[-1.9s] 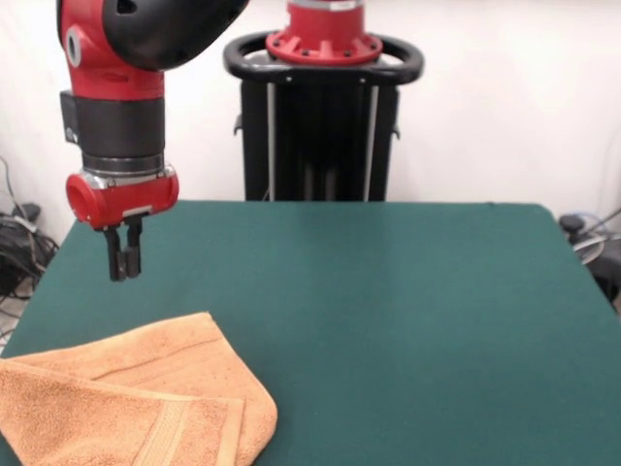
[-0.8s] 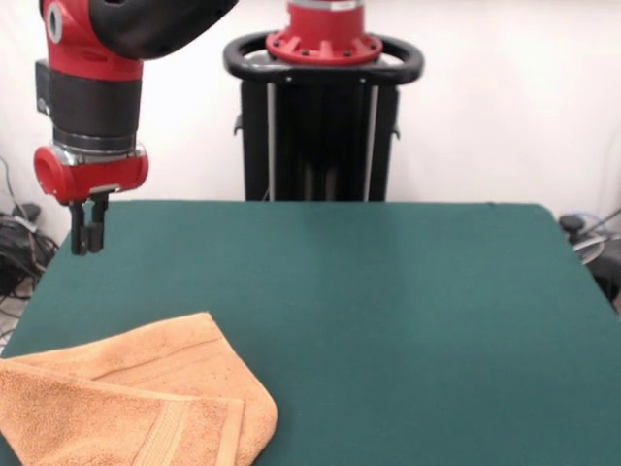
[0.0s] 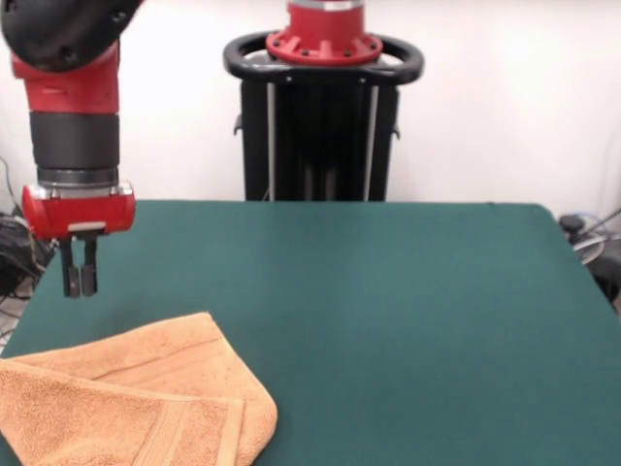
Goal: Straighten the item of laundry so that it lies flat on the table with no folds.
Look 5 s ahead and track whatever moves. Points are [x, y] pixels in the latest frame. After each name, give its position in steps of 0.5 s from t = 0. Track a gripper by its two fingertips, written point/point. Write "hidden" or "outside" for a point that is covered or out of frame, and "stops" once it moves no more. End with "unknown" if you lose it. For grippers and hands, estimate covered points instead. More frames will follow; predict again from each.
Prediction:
orange towel: [139, 404] [139, 404] [139, 404] [139, 404] [138, 404] [131, 400] [126, 391] [126, 386] stops
gripper: [81, 293]/[81, 293] [120, 320]/[120, 320] [161, 328]/[161, 328] [169, 348]/[169, 348] [194, 373]/[194, 373] [172, 363]/[172, 363] [148, 346]/[148, 346] [154, 337]/[154, 337] [174, 313]/[174, 313] [190, 293]/[190, 293] [193, 283]/[193, 283]

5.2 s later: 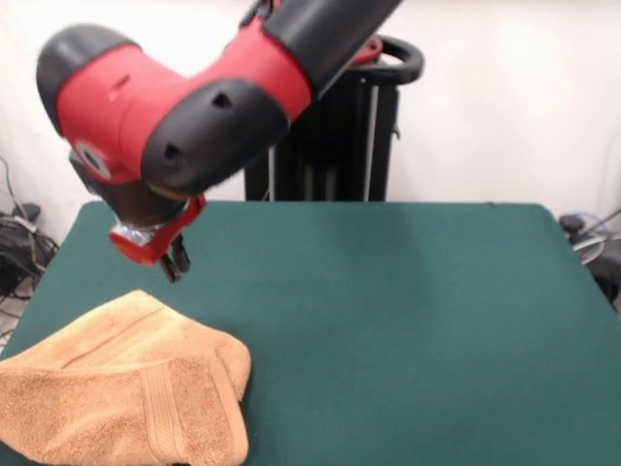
gripper: [181, 271]/[181, 271] [136, 258]/[136, 258] [128, 265]/[128, 265] [130, 272]/[130, 272] [125, 297]/[125, 297] [97, 313]/[97, 313] [119, 317]/[119, 317] [147, 312]/[147, 312] [147, 312]/[147, 312] [149, 314]/[149, 314] [137, 324]/[137, 324]

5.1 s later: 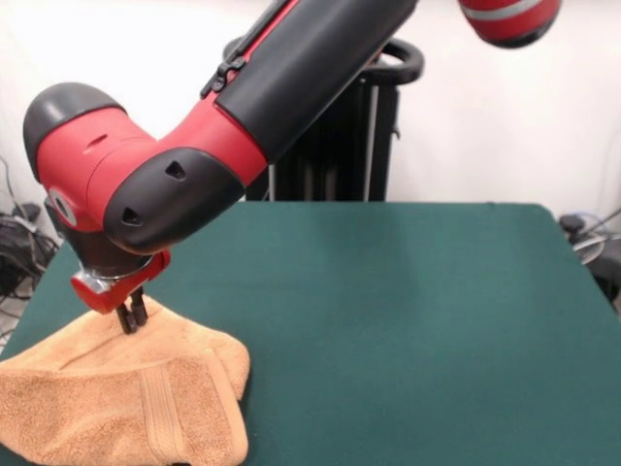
orange towel: [125, 386] [125, 386] [125, 384] [126, 376] [126, 365] [125, 353] [126, 339] [126, 330] stops
gripper: [138, 324]/[138, 324] [138, 324]/[138, 324] [139, 321]/[139, 321] [138, 313]/[138, 313] [136, 303]/[136, 303] [136, 297]/[136, 297] [142, 282]/[142, 282] [160, 257]/[160, 257] [171, 231]/[171, 231] [177, 217]/[177, 217] [178, 196]/[178, 196]

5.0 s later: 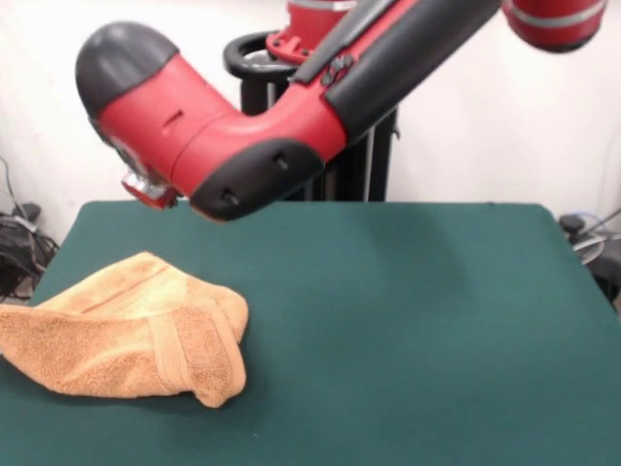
gripper: [178, 196]/[178, 196] [159, 195]/[159, 195] [139, 214]/[139, 214] [128, 243]/[128, 243] [130, 260]/[130, 260] [129, 269]/[129, 269] [131, 284]/[131, 284] [129, 304]/[129, 304] [142, 312]/[142, 312] [155, 311]/[155, 311] [155, 307]/[155, 307]

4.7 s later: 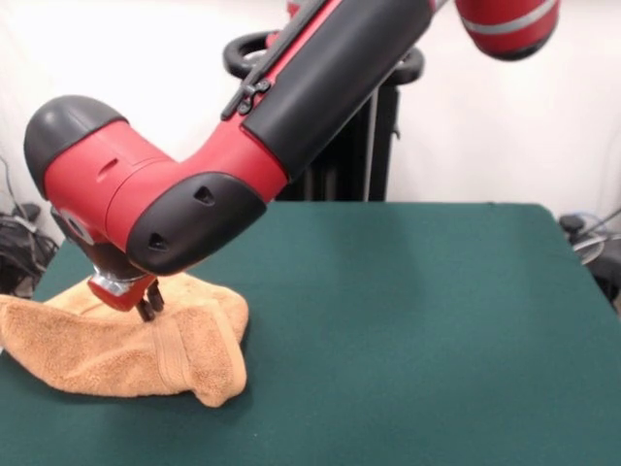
gripper: [156, 310]/[156, 310] [156, 303]/[156, 303] [157, 298]/[157, 298] [156, 298]/[156, 298] [157, 297]/[157, 297] [158, 296]/[158, 296] [163, 288]/[163, 288] [181, 271]/[181, 271] [188, 261]/[188, 261] [179, 265]/[179, 265] [135, 275]/[135, 275]

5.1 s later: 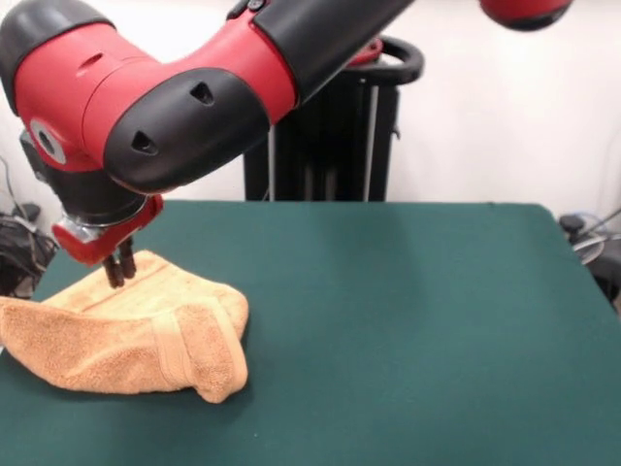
gripper: [127, 277]/[127, 277] [115, 289]/[115, 289] [108, 296]/[108, 296] [110, 324]/[110, 324] [125, 332]/[125, 332] [128, 335]/[128, 335] [142, 342]/[142, 342] [164, 334]/[164, 334] [195, 319]/[178, 327] [219, 295]/[186, 312] [222, 287]/[193, 304]

